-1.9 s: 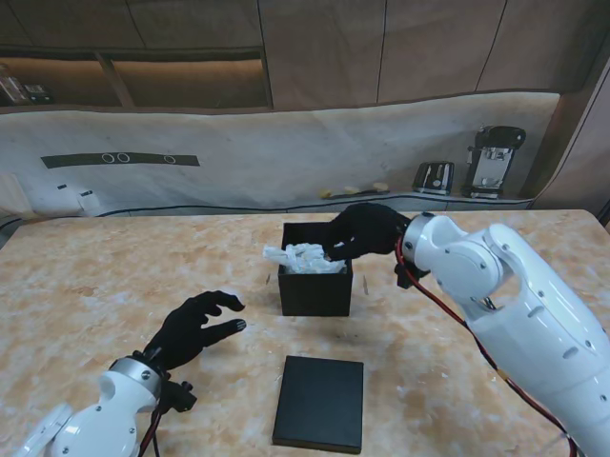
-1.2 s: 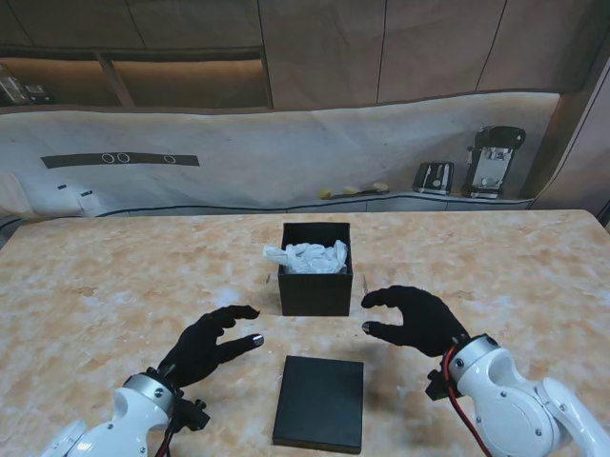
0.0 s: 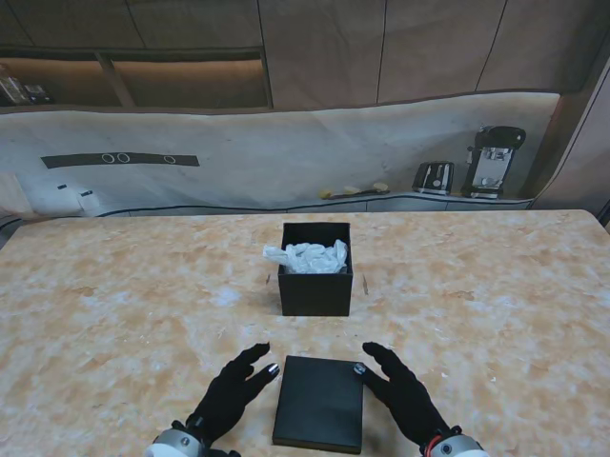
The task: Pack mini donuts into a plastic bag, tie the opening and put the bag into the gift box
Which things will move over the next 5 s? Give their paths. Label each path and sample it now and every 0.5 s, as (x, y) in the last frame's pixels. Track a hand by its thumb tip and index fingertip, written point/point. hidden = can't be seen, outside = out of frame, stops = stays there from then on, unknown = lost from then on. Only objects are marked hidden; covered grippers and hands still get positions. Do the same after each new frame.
black square gift box lid: (319, 404) (319, 404) (319, 403) (318, 403) (320, 402) (323, 399) (317, 390) (312, 370) (306, 348) (300, 321) (296, 287)
left hand: (276, 368)/(268, 347) (285, 378)/(274, 360) (287, 383)/(276, 369) (290, 382)/(279, 372) (293, 380)/(283, 374) (292, 376)/(284, 370) (287, 368)/(280, 363) (281, 350)/(274, 343) (275, 331)/(268, 322) (270, 305)/(264, 296) (266, 270)/(260, 263)
right hand: (356, 368)/(364, 347) (352, 383)/(363, 362) (345, 386)/(359, 367) (340, 386)/(356, 368) (337, 380)/(354, 364) (340, 375)/(355, 360) (338, 369)/(351, 355) (333, 351)/(345, 336) (327, 332)/(338, 316) (322, 304)/(332, 290) (315, 269)/(327, 256)

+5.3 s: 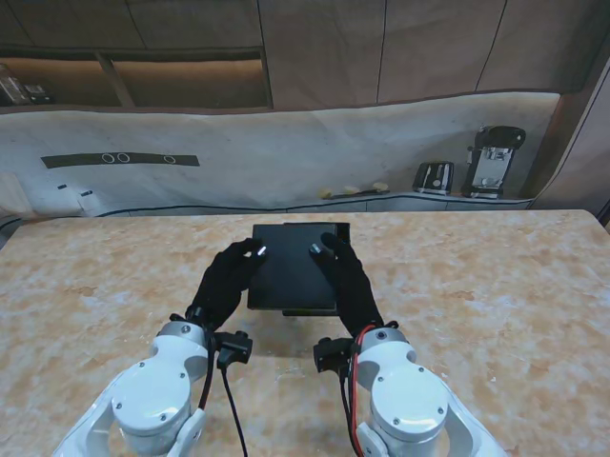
black square gift box lid: (293, 267) (291, 250) (293, 238) (305, 235) (308, 238) (311, 241) (313, 244) stops
left hand: (264, 249)/(257, 243) (263, 229)/(256, 225) (266, 214)/(257, 212) (276, 209)/(266, 210) (279, 209)/(270, 210) (283, 209)/(273, 210) (285, 212)/(276, 213) (286, 216)/(277, 217) (287, 216)/(278, 217) (287, 217)/(278, 217) (284, 221)/(279, 216)
right hand: (312, 248)/(323, 236) (307, 226)/(320, 219) (305, 211)/(319, 207) (313, 206)/(329, 203) (316, 209)/(332, 208) (319, 212)/(334, 212) (319, 214)/(335, 215) (317, 214)/(335, 214) (318, 213)/(335, 213) (320, 213)/(337, 212) (331, 215)/(344, 212)

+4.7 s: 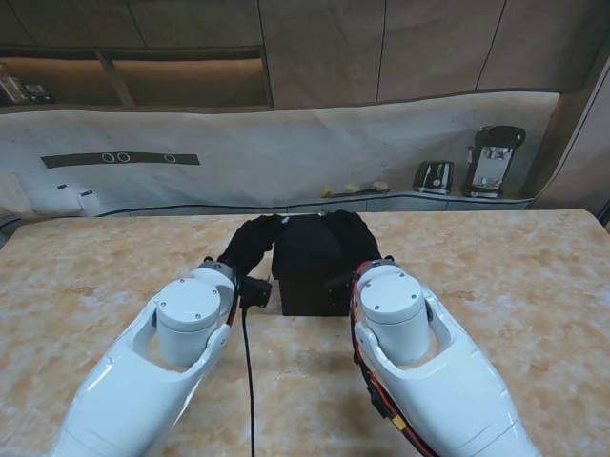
left hand: (287, 219)/(278, 217) (284, 224)/(280, 215) (280, 227)/(279, 214) (270, 235)/(271, 224) (257, 249)/(260, 239) (265, 263)/(267, 254) (274, 258)/(274, 249) (277, 256)/(278, 248) (273, 249)/(275, 239) (273, 245)/(275, 231) (278, 249)/(279, 233)
right hand: (321, 213)/(337, 212) (338, 216)/(351, 211) (347, 223)/(357, 211) (350, 228)/(357, 212) (353, 229)/(359, 211) (356, 232)/(362, 214) (358, 236)/(364, 217) (357, 237)/(363, 218) (353, 239)/(360, 221) (350, 245)/(355, 226) (349, 253)/(353, 231)

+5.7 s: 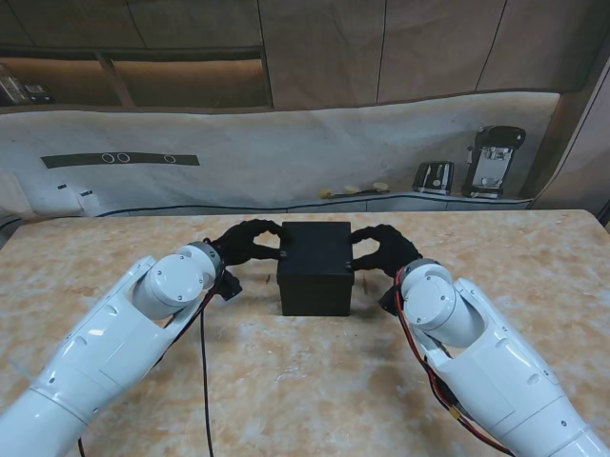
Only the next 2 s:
left hand: (285, 254)/(285, 236) (282, 252)/(283, 235) (271, 254)/(270, 231) (262, 273)/(257, 238) (259, 314)/(254, 274)
right hand: (347, 265)/(350, 239) (348, 263)/(352, 238) (352, 265)/(357, 231) (353, 281)/(359, 234) (356, 322)/(361, 269)

